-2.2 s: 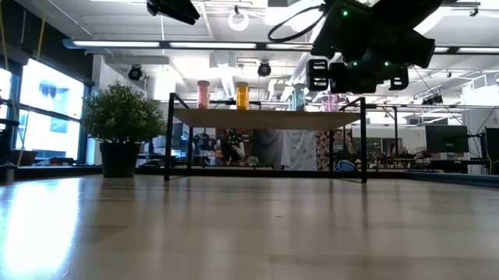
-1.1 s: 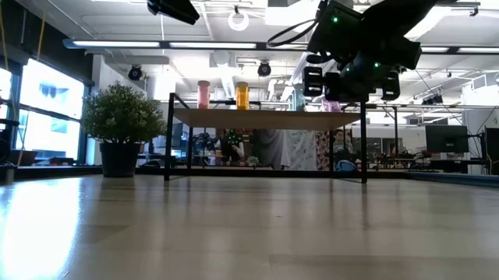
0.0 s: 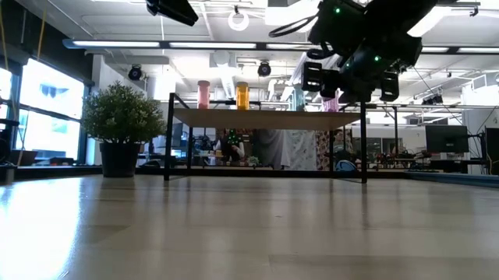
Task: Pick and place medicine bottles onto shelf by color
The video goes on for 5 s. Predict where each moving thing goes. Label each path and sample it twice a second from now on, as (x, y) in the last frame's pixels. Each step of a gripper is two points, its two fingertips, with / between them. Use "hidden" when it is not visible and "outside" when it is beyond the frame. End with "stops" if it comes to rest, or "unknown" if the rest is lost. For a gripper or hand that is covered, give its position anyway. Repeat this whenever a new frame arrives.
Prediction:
robot's left gripper: (194, 24)/(197, 21) (194, 24)/(197, 21) (194, 24)/(197, 20) (193, 25)/(197, 21) (192, 27)/(195, 22) (188, 32)/(192, 28) stops
robot's right gripper: (324, 99)/(337, 101) (324, 106)/(337, 108) (325, 88)/(338, 94) (320, 27)/(330, 36) outside (317, 19)/(325, 26) (313, 42)/(322, 49) (313, 61)/(324, 67) (311, 71)/(319, 75) (315, 77)/(316, 77) (317, 86)/(317, 86)

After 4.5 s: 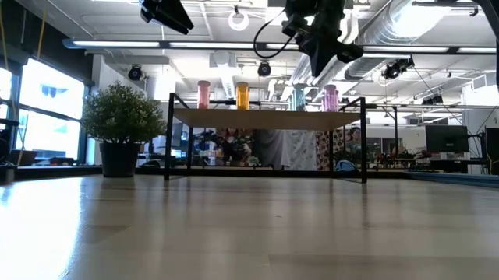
robot's right gripper: (315, 77)/(316, 77) (317, 86)/(317, 86) (322, 89)/(322, 89) (326, 90)/(326, 90) (326, 90)/(326, 90) (326, 90)/(327, 90) (321, 70)/(321, 70) (341, 55)/(341, 55) (319, 72)/(319, 72) (320, 81)/(320, 81) (320, 88)/(320, 88)

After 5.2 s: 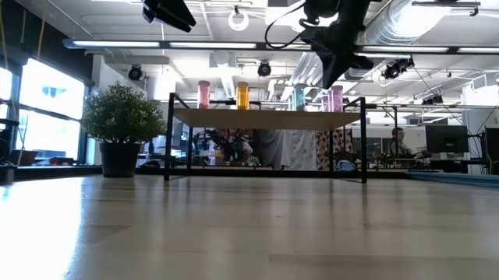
robot's left gripper: (190, 31)/(194, 25) (190, 31)/(194, 25) (190, 23)/(193, 15) (168, 25)/(168, 12) (135, 38)/(130, 22) (120, 36)/(109, 20) (129, 54)/(119, 37) (131, 69)/(122, 52) (132, 71)/(123, 54) stops
robot's right gripper: (324, 89)/(324, 89) (326, 89)/(326, 89) (308, 55)/(308, 55) (288, 9)/(288, 9) outside outside (250, 3)/(250, 3) (253, 25)/(253, 25) (254, 65)/(254, 65) (253, 87)/(253, 87) (248, 88)/(248, 88)

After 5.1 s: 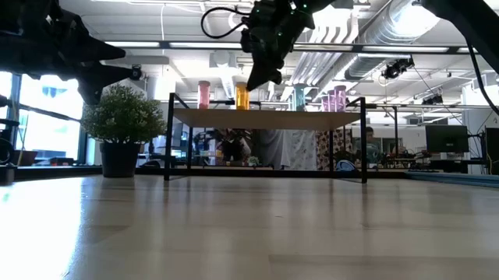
robot's right gripper: (248, 89)/(248, 89) (248, 94)/(248, 94) (252, 93)/(252, 93) (240, 33)/(240, 33) (266, 0)/(266, 0) outside (377, 41)/(377, 41) (390, 60)/(390, 60) (387, 70)/(387, 70) stops

